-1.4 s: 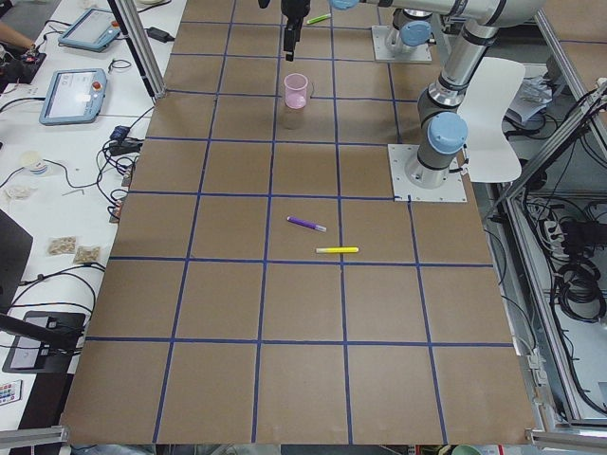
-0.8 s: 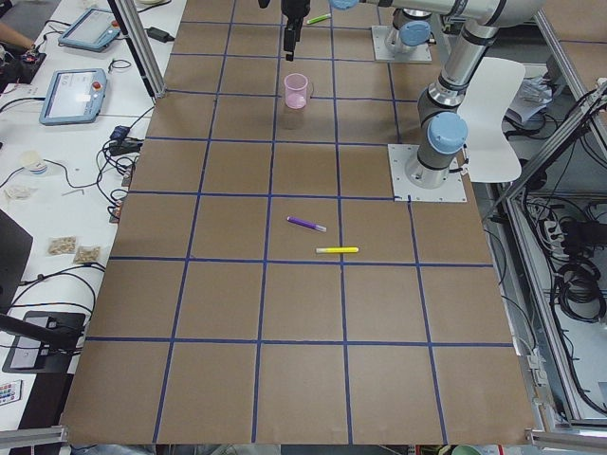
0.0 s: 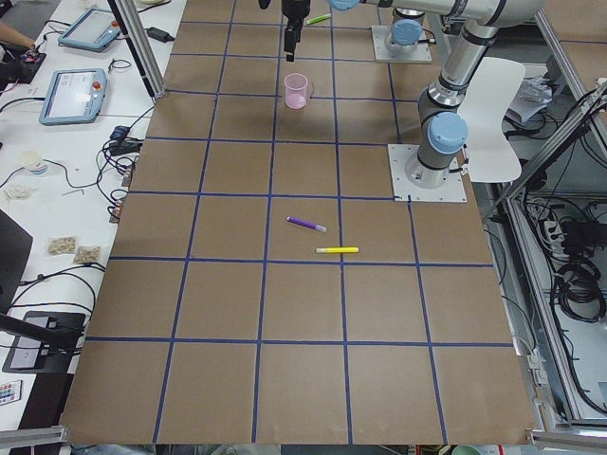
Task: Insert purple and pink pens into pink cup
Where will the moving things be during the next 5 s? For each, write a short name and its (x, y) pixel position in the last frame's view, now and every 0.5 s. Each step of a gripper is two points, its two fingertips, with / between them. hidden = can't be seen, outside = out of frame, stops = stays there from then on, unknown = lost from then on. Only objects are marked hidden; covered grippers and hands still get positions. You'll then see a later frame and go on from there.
pink pen: hidden hidden hidden (302, 13) (302, 13) (302, 13) (302, 13) (302, 13) hidden hidden (262, 8)
robot's left gripper: (290, 62)/(296, 44) (290, 62)/(296, 44) (290, 66)/(296, 48) (293, 103)/(295, 83) (291, 154)/(295, 131) (285, 193)/(296, 172) (282, 212)/(296, 191) (283, 219)/(297, 199) (286, 224)/(299, 204) (290, 228)/(301, 209) (293, 225)/(299, 215)
robot's right gripper: outside outside outside outside (305, 1)/outside (310, 9)/(296, 6) (312, 10)/(299, 8) (310, 9)/(305, 8) outside outside (266, 1)/outside

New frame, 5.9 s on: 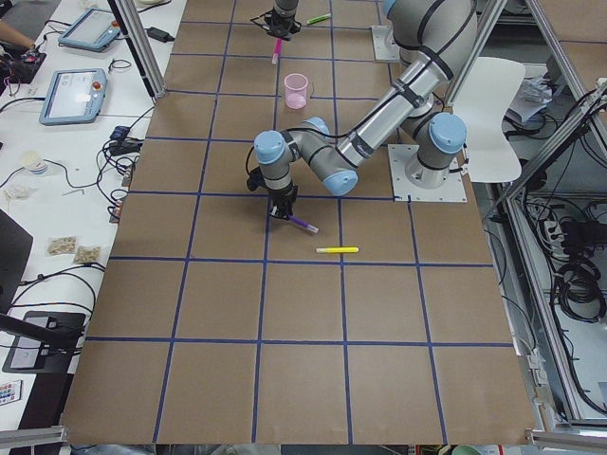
purple pen: (301, 223) (300, 216) (300, 209) (299, 206) (298, 203) (293, 186) (281, 135) (275, 90) (280, 82) (286, 73) (291, 75)
pink pen: (277, 49) (285, 61) (292, 73) (294, 79) (294, 83) stops
robot's left gripper: (288, 219)/(290, 215) (285, 211)/(287, 207) (287, 202)/(289, 198) (287, 201)/(289, 197) (285, 199)/(288, 195) (276, 180)/(278, 176) (264, 125)/(266, 122) (264, 72)/(266, 69) (269, 53)/(272, 50) (275, 58)/(277, 55) (280, 62)/(282, 59)
robot's right gripper: (283, 35)/(279, 34) (293, 42)/(289, 41) (300, 52)/(296, 51) (305, 55)/(301, 55) (308, 60)/(294, 56) (300, 42)/(278, 32) (286, 1)/outside outside outside outside outside

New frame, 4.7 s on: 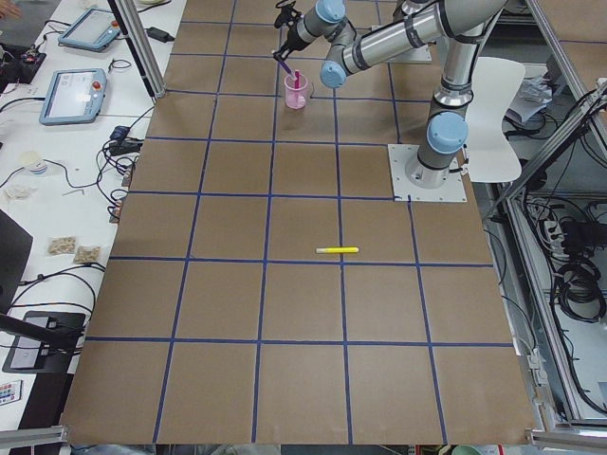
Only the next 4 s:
purple pen: (288, 70) (292, 78) (295, 83) (294, 87) stops
robot's left gripper: (276, 59)/(278, 56) (282, 64)/(284, 61) (283, 70)/(285, 67) (283, 72)/(285, 68) (279, 75)/(286, 63) (266, 69)/(274, 53) (259, 69)/(265, 50) (274, 74)/(279, 56) (277, 72)/(281, 52)

